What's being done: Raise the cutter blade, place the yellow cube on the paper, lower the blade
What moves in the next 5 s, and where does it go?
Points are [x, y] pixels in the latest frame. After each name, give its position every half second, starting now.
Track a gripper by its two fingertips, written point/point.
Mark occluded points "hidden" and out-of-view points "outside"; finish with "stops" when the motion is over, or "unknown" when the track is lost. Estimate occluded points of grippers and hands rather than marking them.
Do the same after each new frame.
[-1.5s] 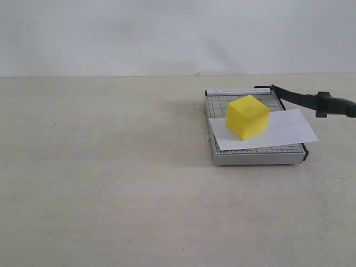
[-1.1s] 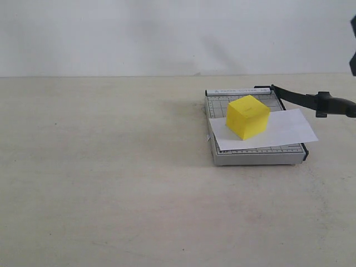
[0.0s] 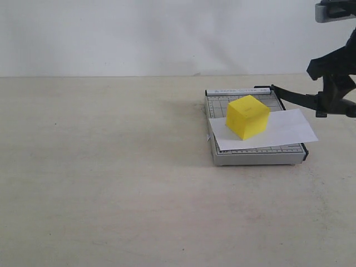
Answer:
black cutter blade arm with handle: [319, 103] [319, 103] [319, 103] [315, 123] [311, 142] [311, 145] stops
robot's right gripper: [333, 101]/outside [339, 104]/outside [341, 109]/outside [335, 150]/[350, 147] [325, 182]/[339, 179] [324, 196]/[335, 194] [320, 215]/[355, 206] [344, 157]/outside outside outside outside

